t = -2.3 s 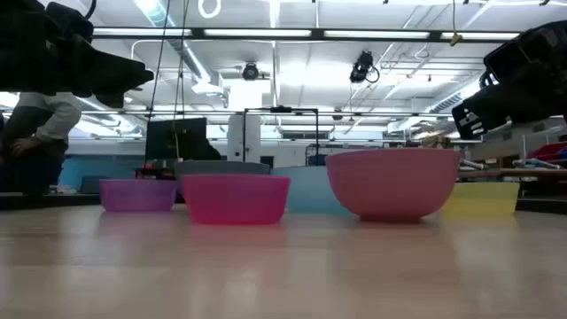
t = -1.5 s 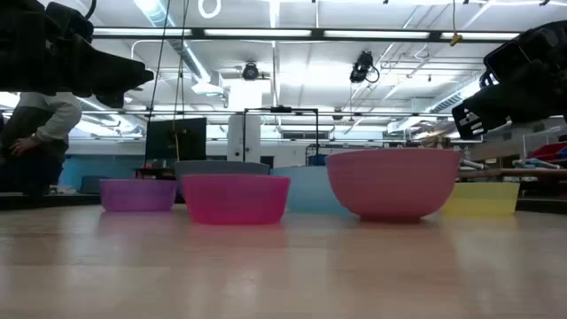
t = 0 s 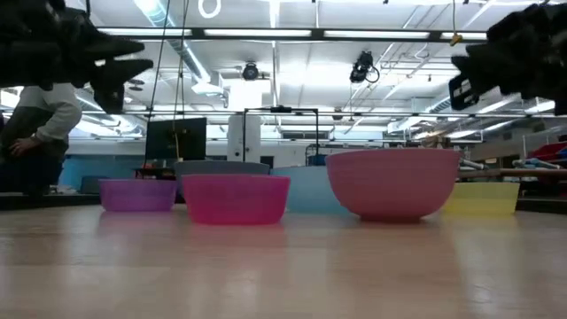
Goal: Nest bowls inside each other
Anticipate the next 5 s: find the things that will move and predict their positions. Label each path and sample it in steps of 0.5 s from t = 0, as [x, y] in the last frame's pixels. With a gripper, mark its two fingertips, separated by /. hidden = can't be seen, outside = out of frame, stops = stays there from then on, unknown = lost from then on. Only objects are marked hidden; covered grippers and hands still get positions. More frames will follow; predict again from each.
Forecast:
orange bowl: hidden hidden hidden hidden hidden hidden hidden hidden [398, 158] [348, 141] [320, 164]
translucent yellow bowl: [478, 198] [478, 198] [478, 198] [478, 198] [478, 198] [478, 198] [478, 198] [478, 198] [511, 199] [519, 199] [519, 199]
robot's left gripper: [149, 60]/[140, 44] [141, 18]/outside [148, 29]/[142, 12] [181, 58]/[180, 56] [196, 90]/[192, 90] [187, 86]/[183, 86] [166, 79]/[161, 77] [165, 69]/[161, 66] [169, 67]/[165, 64] [185, 56]/[183, 52] [184, 56]/[182, 52]
robot's right gripper: [465, 49]/[454, 57] outside outside [360, 35]/[361, 41] [368, 116]/[371, 116] [391, 142]/[394, 140] [391, 171]/[394, 169] [383, 195]/[386, 193] [392, 172]/[392, 172] [313, 90]/[313, 90] [315, 132]/[317, 134]

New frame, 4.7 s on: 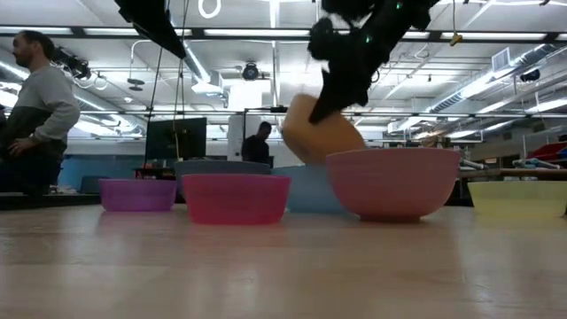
orange bowl: [322, 133] [319, 184] stops
large pink bowl: [392, 183] [392, 183] [392, 183] [404, 184] [405, 171] [319, 136] [322, 178] stops
gray bowl: [222, 183] [222, 183] [222, 183] [222, 183] [222, 183] [222, 183] [218, 183] [218, 183] [218, 183] [226, 150] [287, 128]
robot's left gripper: [185, 56]/[183, 52] [182, 58]/[180, 53] [159, 80]/[154, 75] [153, 106]/[147, 103] [157, 104]/[152, 101] [183, 86]/[179, 82] [184, 86]/[179, 83] [180, 132]/[167, 136] [192, 167]/[178, 174] [203, 167]/[203, 167] [288, 111]/[288, 111]
robot's right gripper: [311, 122]/[311, 122] [331, 115]/[334, 119] [418, 128]/[420, 130] [410, 180]/[414, 179] [402, 161]/[402, 161] [331, 134]/[331, 134] [331, 145]/[339, 147] [351, 73]/[359, 78] [372, 59]/[379, 65] [374, 60]/[381, 65] [395, 71]/[402, 74]

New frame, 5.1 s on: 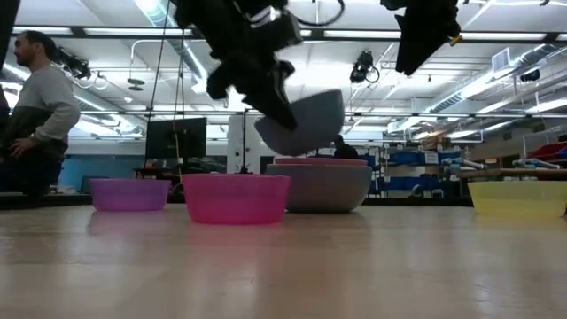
gray bowl: [302, 124] [313, 125] [320, 144] [322, 148] [322, 148] [321, 145] [321, 146] [322, 156] [321, 164] stops
robot's left gripper: [295, 125]/[295, 125] [317, 101]/[315, 101] [314, 102]/[311, 100] [310, 51]/[307, 45] [328, 129]/[329, 126] [331, 97]/[331, 91] [333, 107]/[333, 99] [336, 132]/[336, 125] [294, 39]/[292, 27] outside [162, 32]/[160, 27]
robot's right gripper: [399, 72]/[406, 74] [410, 73]/[417, 75] [414, 75]/[421, 76] [453, 92]/[460, 90] [454, 94]/[462, 92] [453, 93]/[461, 91] [451, 93]/[459, 92] [450, 93]/[458, 92] [478, 102]/[487, 100] [508, 176]/[517, 172] [511, 215]/[518, 212]

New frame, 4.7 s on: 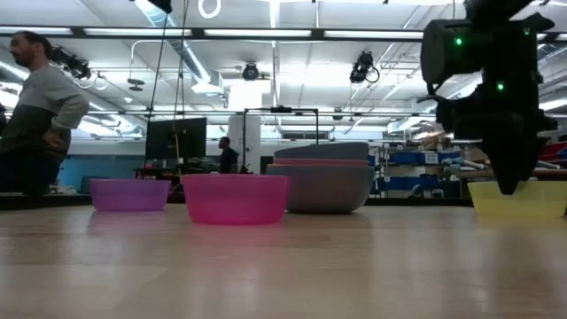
translucent yellow bowl: [519, 199] [518, 195] [416, 171] [315, 146] hidden hidden hidden hidden hidden hidden hidden
translucent purple bowl: [130, 195] [130, 195] [130, 195] [130, 195] [130, 195] [139, 187] [184, 150] [229, 112] [269, 111] [305, 134] [319, 144]
robot's left gripper: [171, 13]/[169, 5] [153, 54]/[150, 50] [128, 115]/[123, 115] [117, 143]/[111, 145] [120, 151]/[115, 152] [115, 169]/[107, 170] [131, 197]/[126, 200] [172, 164]/[172, 164] [283, 100]/[283, 100] [308, 126]/[308, 125] [293, 91]/[293, 85]
robot's right gripper: [508, 195]/[517, 191] [500, 199]/[500, 199] [342, 108]/[343, 108] [302, 142]/[305, 141] [348, 60]/[354, 61] [364, 41]/[370, 43] [363, 42]/[369, 44] [363, 42]/[369, 43] [384, 40]/[391, 40] [392, 30]/[398, 32] [393, 51]/[399, 53]

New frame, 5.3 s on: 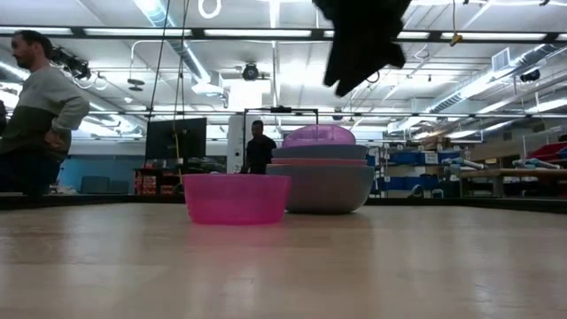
translucent magenta bowl: [236, 198] [236, 198] [236, 198] [236, 198] [236, 198] [244, 197] [258, 185] [270, 164] [293, 150] [305, 143] [303, 149]
robot's left gripper: outside outside outside outside outside outside [176, 19]/[174, 11] [181, 15]/[180, 6] [194, 3]/outside stops
robot's right gripper: [329, 85]/[338, 93] [314, 115]/[323, 119] [318, 85]/[327, 94] [297, 124]/[308, 136] [280, 155]/[298, 165] [276, 177]/[295, 184] [280, 209]/[290, 210] [283, 113]/[283, 113] [316, 114]/[316, 114] [317, 130]/[326, 132] [325, 124]/[334, 126]

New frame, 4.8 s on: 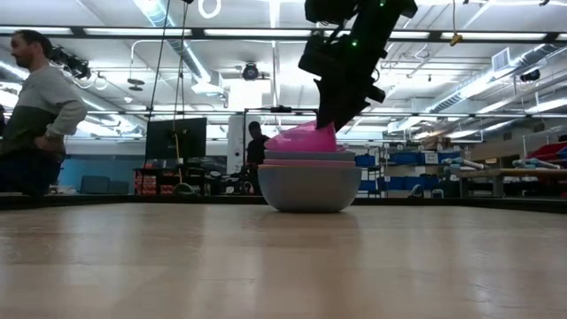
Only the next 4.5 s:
translucent magenta bowl: [302, 144] [305, 157] stops
robot's left gripper: [191, 0]/outside [191, 0]/outside outside outside [150, 22]/[152, 14] [147, 66]/[149, 60] [148, 97]/[150, 94] [150, 103]/[152, 99] stops
robot's right gripper: [319, 130]/[329, 133] [328, 82]/[338, 87] outside outside outside [436, 21]/[426, 34] [442, 59]/[432, 71] [442, 64]/[432, 76] stops

